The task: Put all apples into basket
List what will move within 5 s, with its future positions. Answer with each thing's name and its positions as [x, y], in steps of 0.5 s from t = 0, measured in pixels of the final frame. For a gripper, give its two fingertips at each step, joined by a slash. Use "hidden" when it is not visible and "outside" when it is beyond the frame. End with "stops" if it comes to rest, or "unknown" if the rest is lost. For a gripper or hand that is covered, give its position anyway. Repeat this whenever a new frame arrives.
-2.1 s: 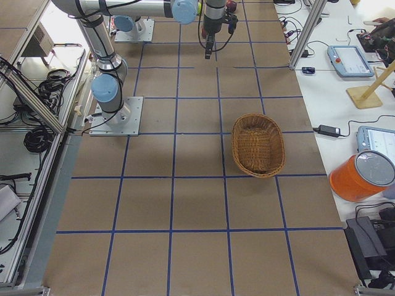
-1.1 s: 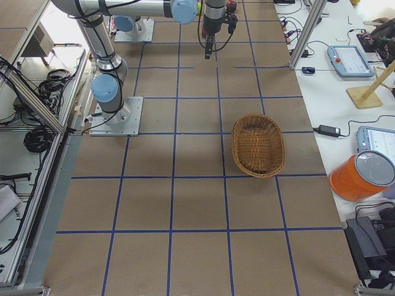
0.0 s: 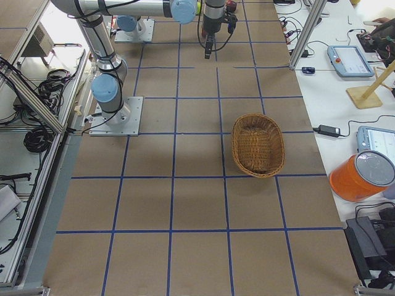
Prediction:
robot's left gripper: [210, 4]/[210, 12] [209, 20]/[209, 28] [208, 21]/[207, 29] [206, 25]/[206, 32] [205, 27]/[206, 35] [208, 27]/[209, 34] [212, 41]/[215, 47] [210, 57]/[215, 63] [214, 51]/[219, 58] [215, 22]/[217, 29] outside/[210, 5]
robot's right gripper: [208, 46]/[207, 58] [208, 45]/[207, 57] [208, 44]/[206, 56] [208, 42]/[206, 55] [208, 41]/[206, 54] [209, 42]/[207, 55] [209, 42]/[207, 55] [209, 43]/[207, 56] [209, 48]/[208, 61] [224, 56]/[223, 69] [222, 50]/[223, 63]

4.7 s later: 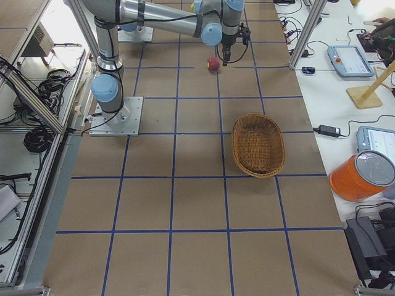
red-yellow apple: [213, 64] [213, 64] [213, 64] [213, 64] [213, 64] [215, 63] [223, 73] [237, 97] [251, 121] [257, 145] [259, 162]
green apple: [196, 8] [196, 8] [196, 8] [196, 8] [196, 8] [198, 7] [202, 11] [208, 25] [215, 39] [216, 52] [215, 62]
robot's left gripper: [213, 7]/[214, 15] outside outside/[203, 0] [203, 0]/[200, 6] [198, 5]/[196, 10] [198, 7]/[196, 12] [203, 4]/[202, 9] [214, 9]/[216, 14] [216, 36]/[221, 41] [213, 53]/[217, 59] [214, 49]/[219, 56]
robot's right gripper: [224, 54]/[224, 66] [220, 51]/[221, 62] [218, 55]/[219, 66] [215, 57]/[216, 68] [213, 57]/[214, 68] [212, 61]/[213, 70] [221, 60]/[222, 68] [246, 77]/[245, 86] [255, 117]/[255, 128] [253, 147]/[254, 158] [258, 158]/[259, 171]

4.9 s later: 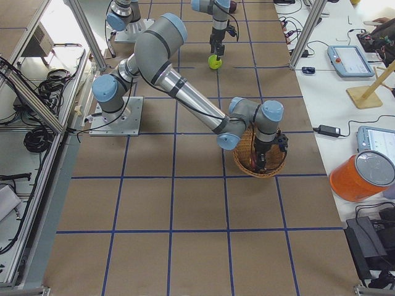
green apple: [215, 62] [215, 61] [215, 61] [215, 61] [215, 61] [215, 61] [215, 61] [215, 62] [224, 61] [238, 79] [254, 106]
dark red apple: [231, 7] [231, 7] [231, 7] hidden hidden hidden hidden [221, 2] hidden hidden [214, 43]
robot's left gripper: [213, 53]/[218, 59] [219, 32]/[225, 38] [226, 6]/[228, 12] outside/[233, 3] outside/[233, 4] [233, 5]/[229, 11] [231, 5]/[227, 10] [224, 2]/[223, 7] [213, 5]/[214, 10] [214, 19]/[215, 25] [213, 42]/[214, 49]
robot's right gripper: [256, 158]/[258, 170] [259, 155]/[261, 169] [257, 120]/[259, 135] [242, 70]/[241, 83] [223, 52]/[224, 63] [217, 49]/[219, 59] [213, 51]/[216, 62] [212, 55]/[215, 65] [218, 58]/[221, 65] [241, 65]/[241, 73] [254, 102]/[254, 112]

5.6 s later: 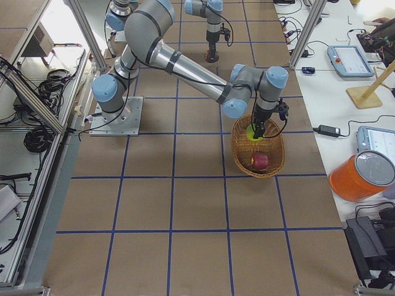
green apple: [255, 133] [257, 139] [258, 145] stops
dark red apple: [212, 56] [213, 59] [214, 62] [214, 63] [214, 63] [214, 63] [214, 63] [215, 63] [223, 66] [232, 69] [240, 72]
robot's left gripper: [211, 55]/[212, 62] [213, 55]/[214, 62] [209, 32]/[210, 40] outside/[202, 6] outside outside stops
robot's right gripper: [255, 128]/[256, 139] [258, 139]/[259, 150] [257, 136]/[259, 150] [252, 104]/[255, 119] [236, 63]/[238, 76] [220, 54]/[223, 66] [216, 53]/[218, 64] [214, 56]/[216, 67] [212, 59]/[214, 69] [219, 58]/[220, 67] [244, 73]/[243, 83]

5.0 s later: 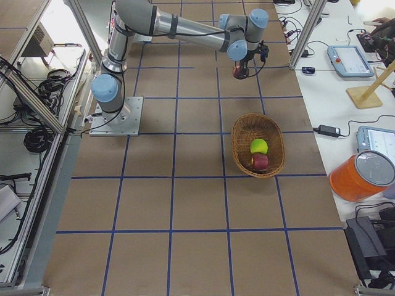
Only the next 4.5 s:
dark red apple: [240, 72] [253, 111] [256, 122] [256, 130] [257, 133] stops
robot's right gripper: [244, 73]/[243, 83] [253, 102]/[253, 113] [252, 121]/[252, 132] [255, 126]/[256, 137] [256, 120]/[256, 133] [241, 80]/[241, 93] [221, 53]/[222, 66] [213, 49]/[215, 61] [207, 44]/[208, 57] [205, 41]/[205, 54]

